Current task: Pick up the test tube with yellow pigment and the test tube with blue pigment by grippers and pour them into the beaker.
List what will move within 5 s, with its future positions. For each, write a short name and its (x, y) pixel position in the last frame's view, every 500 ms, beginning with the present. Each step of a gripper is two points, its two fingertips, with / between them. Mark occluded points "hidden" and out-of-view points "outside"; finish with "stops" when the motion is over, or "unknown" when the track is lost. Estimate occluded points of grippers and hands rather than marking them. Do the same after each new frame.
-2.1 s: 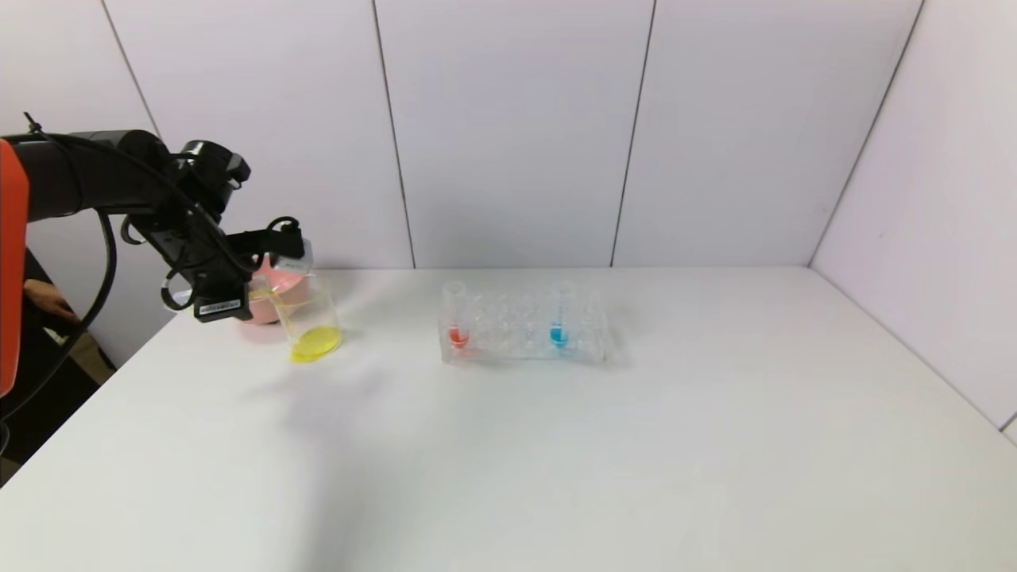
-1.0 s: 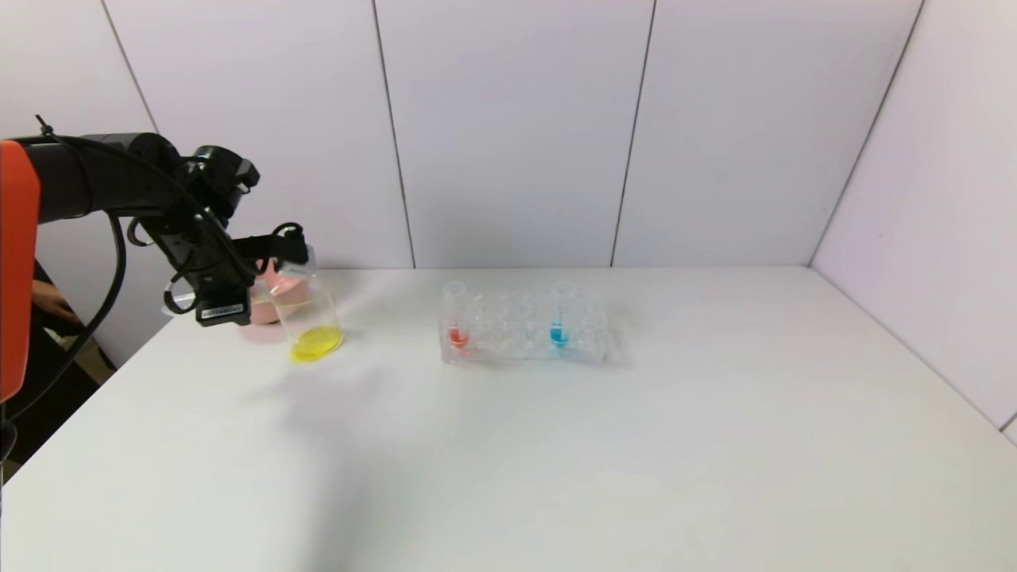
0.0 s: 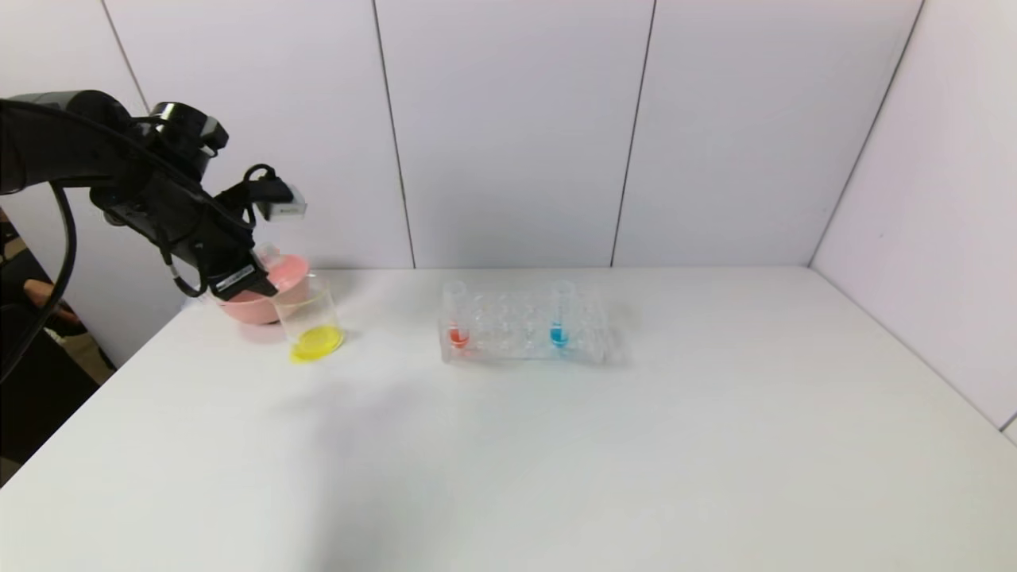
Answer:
test tube with yellow pigment: (253, 257) (250, 223) (256, 168) (228, 193) (245, 225) (261, 258) (275, 286) (275, 286) (275, 286) (275, 286) hidden
robot's left gripper: (260, 279)/(268, 293) (274, 223)/(287, 233) (269, 145)/(286, 147) (232, 176)/(249, 175) (230, 209)/(246, 208) (233, 216)/(260, 212) (219, 196)/(275, 191) (207, 165)/(268, 163) (215, 141)/(284, 138) (215, 147)/(293, 144) (255, 181)/(336, 171)

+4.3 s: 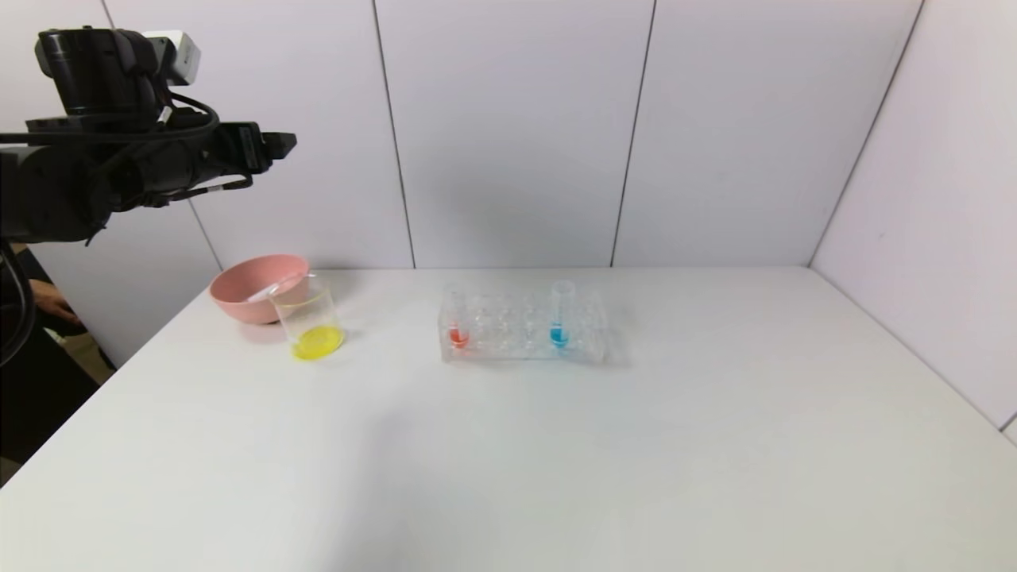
robot's left gripper: (211, 141)/(287, 139) (228, 163)/(312, 153) (304, 211)/(385, 205) (371, 222)/(452, 217) (448, 242)/(523, 241) (495, 271)/(568, 271) (521, 285)/(591, 288) (528, 299)/(594, 304) (526, 299)/(582, 303) (545, 296)/(560, 297) (543, 295)/(558, 296)

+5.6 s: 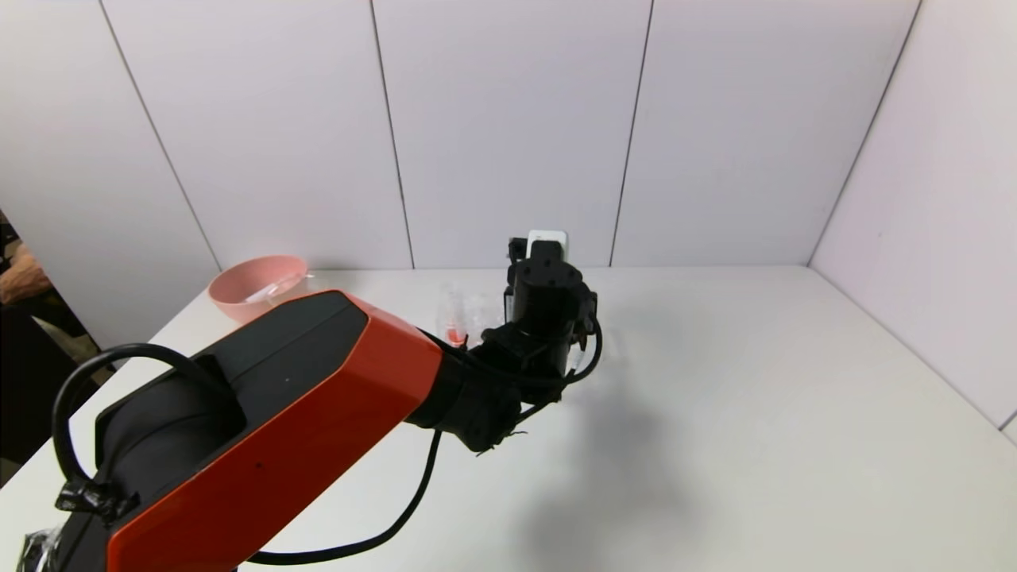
test tube with blue pigment: hidden hidden hidden (405, 189) (305, 195) (223, 203) (211, 208) (206, 214) (201, 220) (208, 230) (191, 218)
robot's left gripper: (541, 277)/(556, 277) (541, 240)/(558, 241) (520, 201)/(540, 202) (397, 171)/(416, 171) (292, 179)/(310, 178) (220, 191)/(237, 189) (201, 194)/(218, 193) (199, 199)/(216, 198) (192, 210)/(209, 209) (207, 217)/(223, 218) (194, 205)/(205, 213)

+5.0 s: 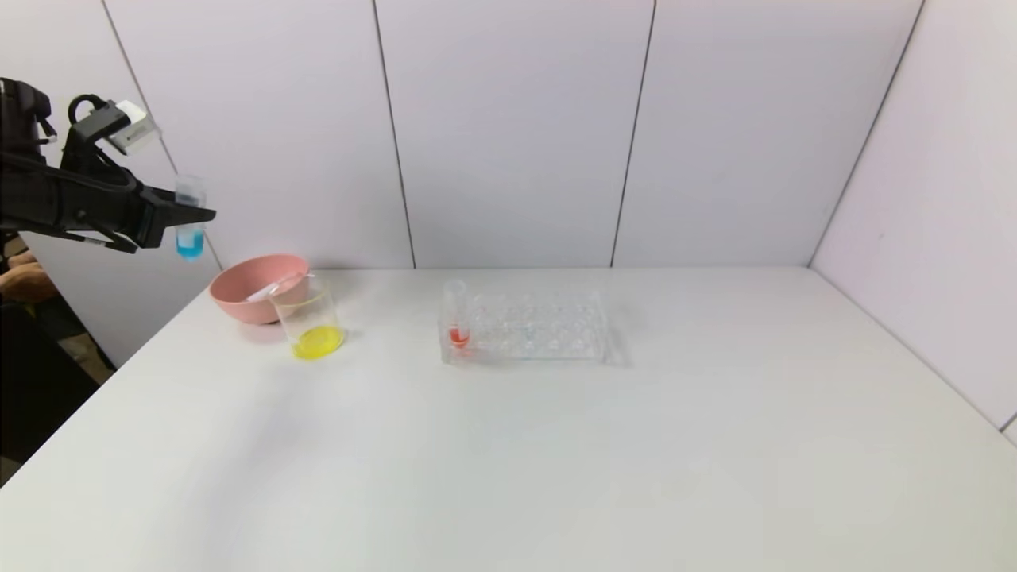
test tube with blue pigment: (191, 218) (213, 233) (222, 244) (231, 255) (237, 264) (240, 264) (244, 264) (249, 264) (252, 266) stops
robot's left gripper: (194, 205)/(205, 213) (221, 218)/(228, 228) (236, 234)/(240, 247) (243, 245)/(244, 259) (248, 256)/(248, 271) (251, 256)/(251, 271) (254, 260)/(252, 275) (258, 263)/(256, 278) (262, 261)/(260, 275) (256, 268)/(254, 282) (257, 270)/(254, 285)

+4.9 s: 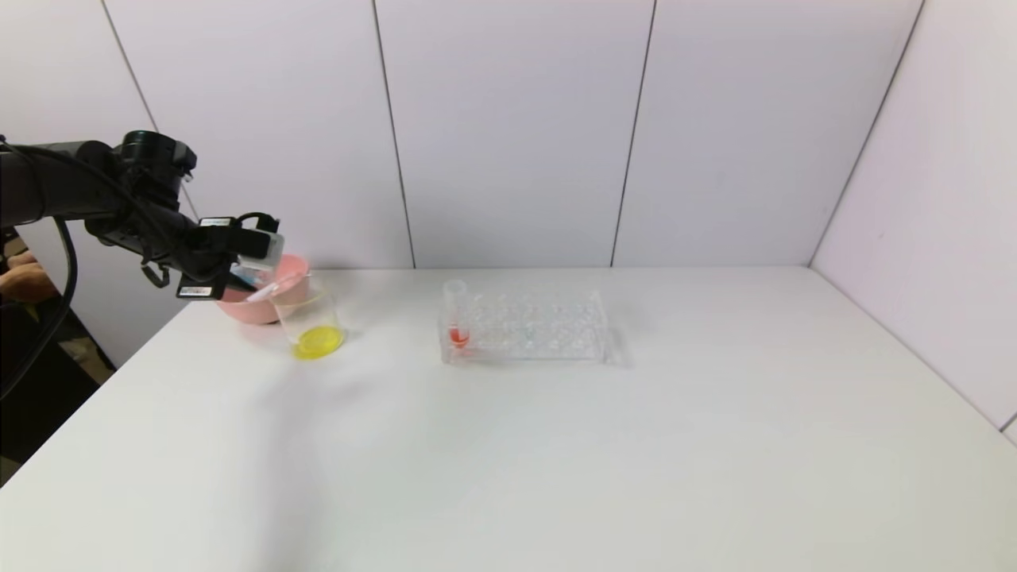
test tube with blue pigment: (256, 270) (258, 273) (262, 273) (265, 272) (269, 270) (272, 268) stops

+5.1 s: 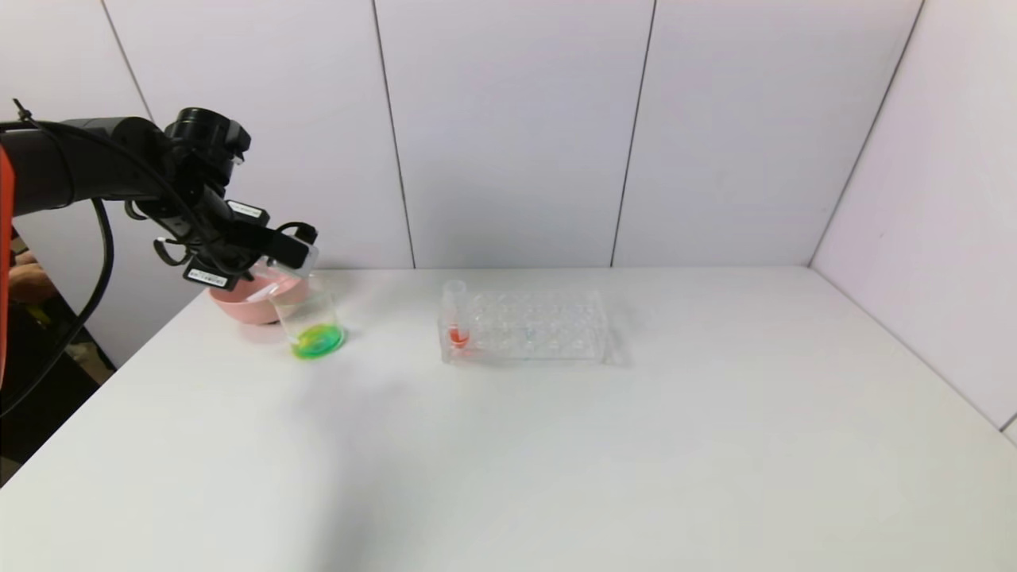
test tube with blue pigment: (280, 268) (264, 260) (249, 244) (238, 217) (226, 190) (220, 189) (234, 236) (257, 276) (267, 276) stops
robot's left gripper: (258, 259)/(251, 273) (251, 257)/(244, 271) (233, 252)/(234, 267) (252, 204)/(263, 211) (217, 156)/(231, 154) (213, 182)/(227, 179) (214, 188)/(232, 185) (197, 187)/(250, 179) (178, 148)/(242, 140) (66, 44)/(143, 23) outside

